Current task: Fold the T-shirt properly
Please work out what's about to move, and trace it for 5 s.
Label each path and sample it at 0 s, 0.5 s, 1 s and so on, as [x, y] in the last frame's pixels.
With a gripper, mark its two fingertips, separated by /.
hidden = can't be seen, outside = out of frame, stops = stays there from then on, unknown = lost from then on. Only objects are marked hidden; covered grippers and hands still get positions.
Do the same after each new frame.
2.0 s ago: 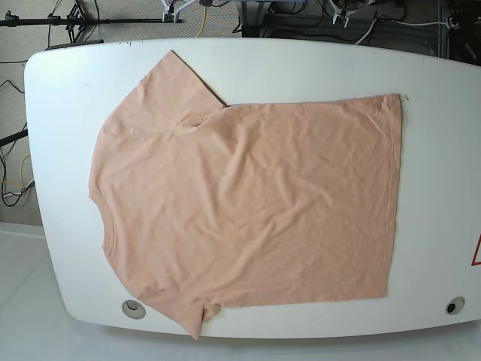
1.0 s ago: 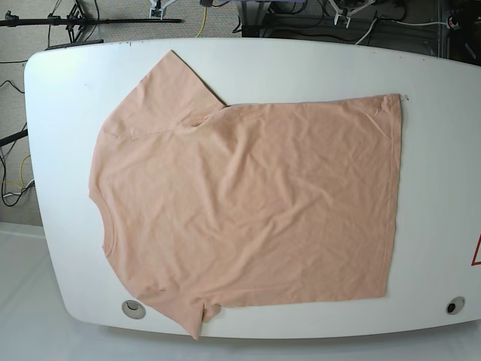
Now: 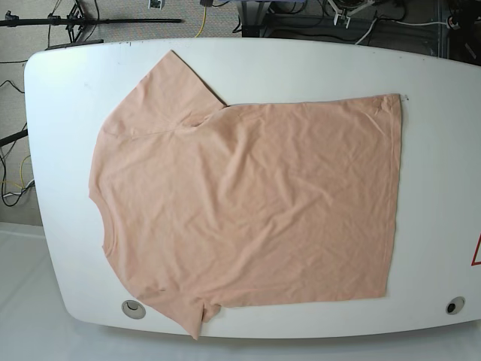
robot's left gripper: [338, 11]/[338, 11] [333, 15]/[333, 15] [336, 13]/[336, 13] outside [356, 7]/[356, 7] [371, 12]/[371, 12] [374, 7]/[374, 7] [393, 13]/[393, 13] [390, 21]/[390, 21] [399, 39]/[399, 39] [403, 45]/[403, 45]
robot's right gripper: outside outside outside outside outside outside outside [120, 2]/[120, 2] [118, 18]/[118, 18] [106, 49]/[106, 49] [88, 63]/[88, 63]

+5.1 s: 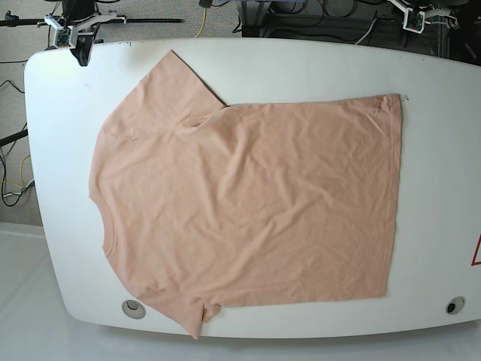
robot's left gripper: [404, 47]/[404, 47] [408, 77]/[408, 77] [404, 86]/[403, 86] [408, 90]/[405, 89] [409, 93]/[407, 93] [405, 93]/[404, 93] [409, 90]/[401, 89] [413, 102]/[404, 101] stops
robot's right gripper: [85, 66]/[85, 66] [76, 84]/[76, 84] [74, 88]/[74, 88] [79, 103]/[78, 103] [91, 109]/[87, 108] [96, 104]/[88, 101] [83, 106]/[79, 103] [130, 108]/[123, 103] [128, 109]/[120, 104] [118, 103]/[111, 97] [129, 105]/[122, 99]

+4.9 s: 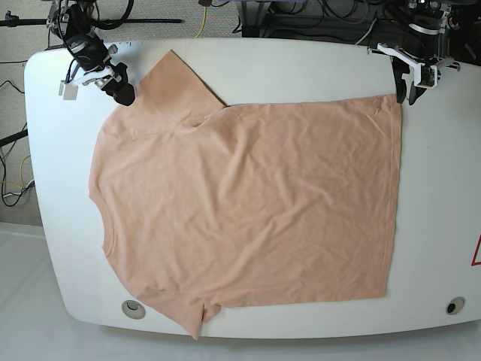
robot's left gripper: [412, 104]/[403, 102] [413, 104]/[404, 103] [418, 103]/[410, 102] [435, 101]/[425, 102] [437, 101]/[426, 102] [430, 99]/[417, 101] [427, 99]/[416, 101] [429, 102]/[416, 104] [428, 99]/[412, 101] [428, 102]/[416, 103] [413, 100]/[400, 102]
robot's right gripper: [129, 105]/[122, 99] [139, 105]/[131, 100] [139, 102]/[131, 96] [140, 102]/[132, 96] [142, 99]/[136, 93] [139, 98]/[133, 91] [140, 101]/[134, 94] [144, 97]/[138, 91] [145, 96]/[138, 89] [143, 89]/[142, 88] [147, 86]/[147, 86]

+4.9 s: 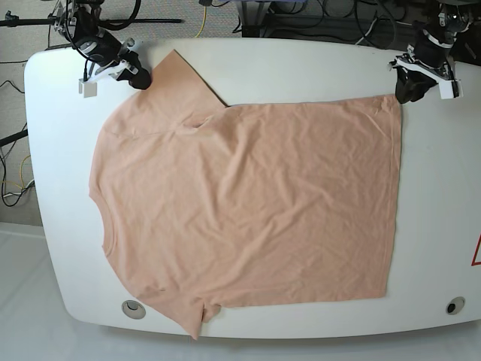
robot's left gripper: [415, 101]/[405, 102] [415, 102]/[400, 105] [426, 105]/[405, 112] [417, 107]/[405, 111] [416, 105]/[401, 111] [406, 111]/[388, 117] [403, 110]/[388, 117] [397, 108]/[391, 110] [395, 107]/[395, 107] [401, 103]/[400, 103] [403, 99]/[403, 100]

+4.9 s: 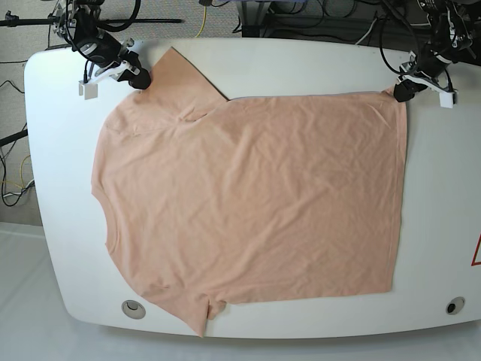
peach T-shirt: [243, 190] [244, 186] [245, 180] [245, 180] [246, 185] [246, 196] [246, 204] [246, 208] [247, 211] stops
robot's left gripper: [404, 100]/[403, 100] [403, 93]/[402, 93] [403, 85]/[403, 86] [414, 88]/[413, 88] [420, 120]/[419, 120] [421, 145]/[421, 145] [423, 156]/[422, 156] [419, 170]/[418, 170] [420, 185]/[419, 186] [416, 194]/[415, 195] [413, 192]/[413, 193]
robot's right gripper: [146, 87]/[145, 87] [132, 88]/[132, 88] [134, 81]/[133, 81] [129, 74]/[128, 74] [127, 109]/[126, 109] [121, 136]/[120, 136] [120, 155]/[120, 155] [120, 172]/[120, 172] [130, 182]/[130, 182] [128, 192]/[127, 192] [125, 199]/[125, 199]

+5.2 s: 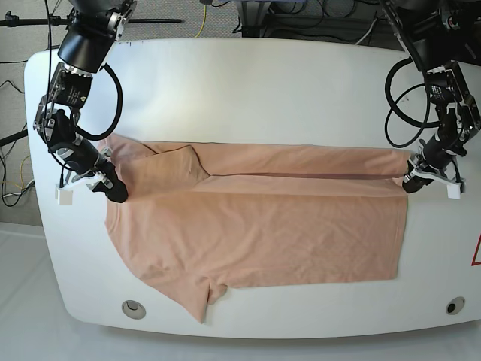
robot's left gripper: [413, 191]/[412, 191] [415, 196]/[414, 196] [422, 197]/[408, 207] [427, 190]/[415, 197] [431, 183]/[417, 187] [432, 162]/[416, 164] [421, 155]/[410, 156] [427, 159]/[408, 161] [426, 159]/[409, 161] [421, 161]/[413, 162] [423, 166]/[408, 167]
robot's right gripper: [122, 202]/[122, 201] [122, 209]/[122, 209] [129, 215]/[120, 203] [121, 207]/[107, 198] [115, 188]/[95, 183] [115, 175]/[93, 172] [107, 163]/[85, 159] [105, 157]/[84, 151] [90, 151]/[71, 143] [96, 162]/[82, 155] [99, 161]/[99, 161]

